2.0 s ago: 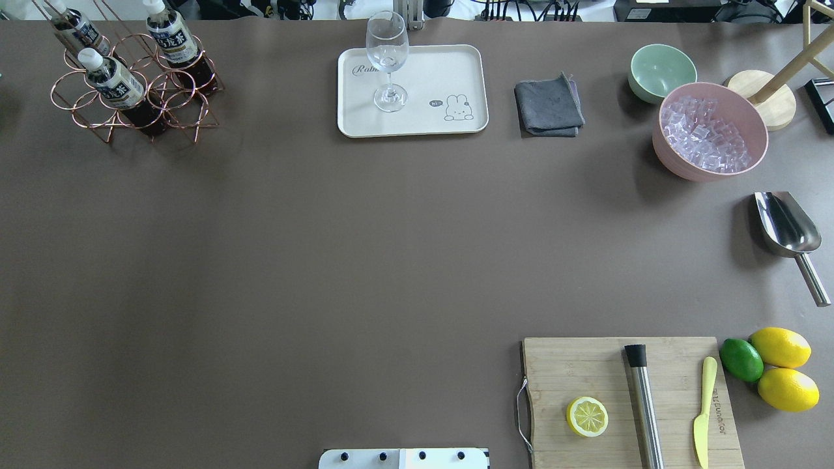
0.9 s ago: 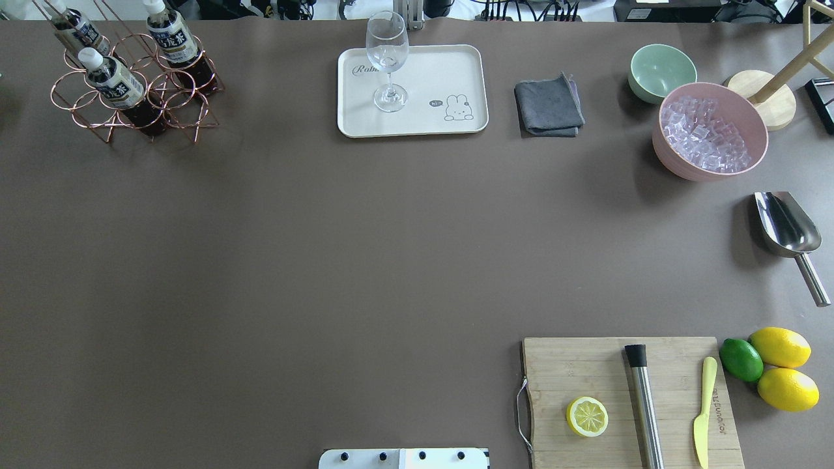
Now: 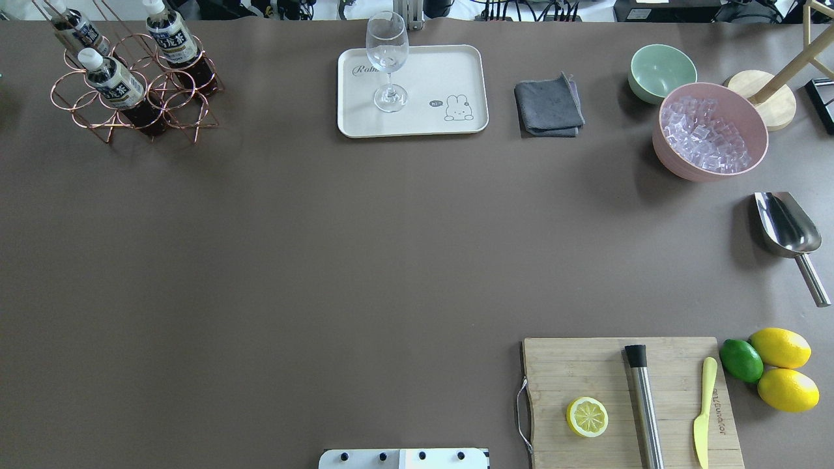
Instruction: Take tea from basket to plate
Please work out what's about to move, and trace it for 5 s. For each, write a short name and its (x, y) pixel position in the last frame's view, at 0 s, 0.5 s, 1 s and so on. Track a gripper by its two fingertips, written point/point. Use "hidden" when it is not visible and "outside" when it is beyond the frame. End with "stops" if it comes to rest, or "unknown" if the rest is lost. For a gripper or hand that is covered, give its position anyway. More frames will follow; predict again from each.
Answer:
copper wire basket: (134, 83) (134, 83) (134, 83) (134, 83) (134, 83) (132, 81) (123, 70) (144, 87) (171, 111) (211, 137) (314, 175)
tea bottle with white cap: (180, 48) (180, 48) (180, 48) (180, 48) (180, 48) (179, 46) (172, 34) (195, 50) (224, 71) (265, 95) (365, 135)
tea bottle with white cap: (124, 94) (124, 94) (124, 94) (124, 94) (124, 94) (122, 91) (113, 73) (139, 93) (170, 120) (213, 150) (316, 192)
tea bottle with white cap: (86, 44) (86, 44) (86, 44) (86, 44) (86, 44) (83, 43) (68, 35) (85, 54) (108, 79) (145, 106) (254, 148)
left gripper: outside outside outside outside outside outside outside outside outside (127, 32)/(131, 15) (256, 95)/(261, 79)

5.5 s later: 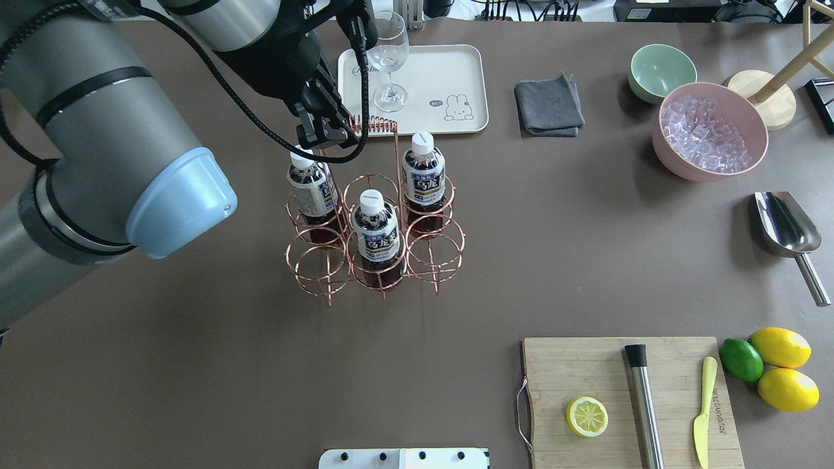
copper wire basket: (375, 221) (411, 230) (438, 249) (448, 257) stops
tea bottle with white cap: (425, 186) (461, 193) (486, 211) (493, 218) (492, 214) (490, 210) stops
tea bottle with white cap: (377, 241) (414, 250) (442, 269) (452, 276) stops
tea bottle with white cap: (314, 195) (353, 202) (377, 225) (385, 237) stops
left gripper: (338, 141)/(343, 125) (386, 166)/(390, 150) (413, 180)/(415, 164) (415, 179)/(416, 162) (411, 176)/(412, 159) stops
right gripper: outside outside outside outside outside outside (536, 119)/(592, 143) (470, 125)/(525, 148) (460, 145)/(506, 165) (462, 155)/(498, 173) (465, 159)/(495, 176)

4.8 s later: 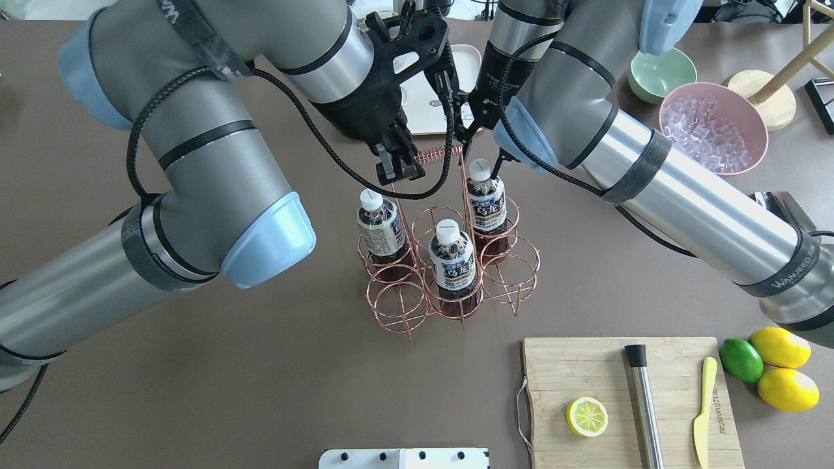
copper wire basket: (446, 254) (446, 255) (446, 256) (439, 247) (432, 238) (423, 229) (381, 200) (299, 146) (216, 113) (150, 87) (125, 61)
tea bottle with white cap: (487, 210) (489, 203) (492, 193) (496, 155) (501, 117) (503, 88) (490, 93) (472, 92) (465, 83) (460, 78) (459, 76)
tea bottle with white cap: (453, 270) (453, 272) (451, 273) (442, 265) (433, 258) (423, 250) (382, 221) (300, 164) (215, 128) (145, 97) (118, 65)
tea bottle with white cap: (383, 236) (383, 237) (383, 236) (378, 224) (374, 213) (366, 203) (318, 179) (232, 129) (144, 93) (79, 63) (60, 34)
left gripper: (407, 176)/(407, 159) (407, 177)/(407, 160) (407, 177)/(407, 161) (399, 180)/(400, 163) (391, 182)/(394, 165) (378, 178)/(382, 161) (316, 134)/(321, 116) (208, 72)/(212, 54) outside outside outside
right gripper: (463, 160)/(493, 179) (470, 157)/(498, 172) (478, 150)/(504, 162) (487, 109)/(512, 121) (496, 69)/(520, 80) (502, 38)/(525, 50) (489, 51)/(511, 61) (468, 51)/(490, 60) (461, 40)/(482, 49) (463, 31)/(474, 36) (466, 27)/(472, 29)

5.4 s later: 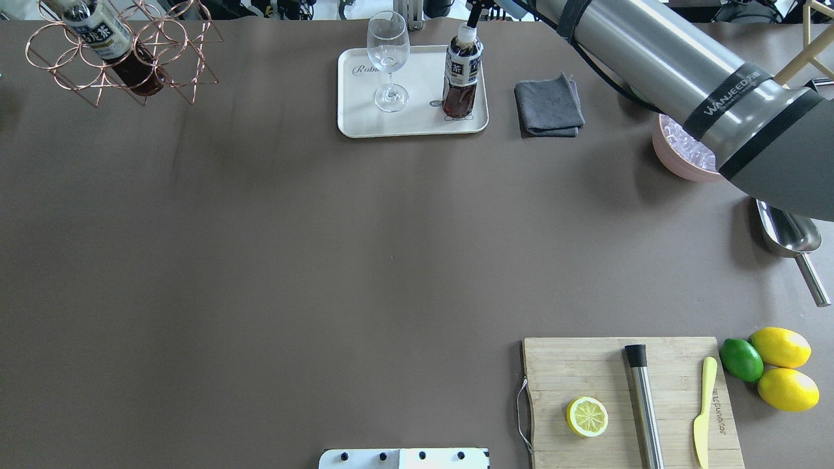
copper wire basket: (120, 40) (131, 44) (141, 49) (131, 62) (136, 58) (134, 64) (140, 62) stops
tea bottle with white cap: (113, 40) (122, 46) (133, 50) (124, 66) stops
tea bottle with white cap: (61, 10) (76, 13) (90, 16) (80, 30) (84, 29) (81, 33) (88, 31) stops
right gripper: (468, 25)/(474, 27) outside (552, 59)/(582, 64) (680, 134)/(699, 136) (800, 186)/(818, 190) outside outside outside outside outside outside

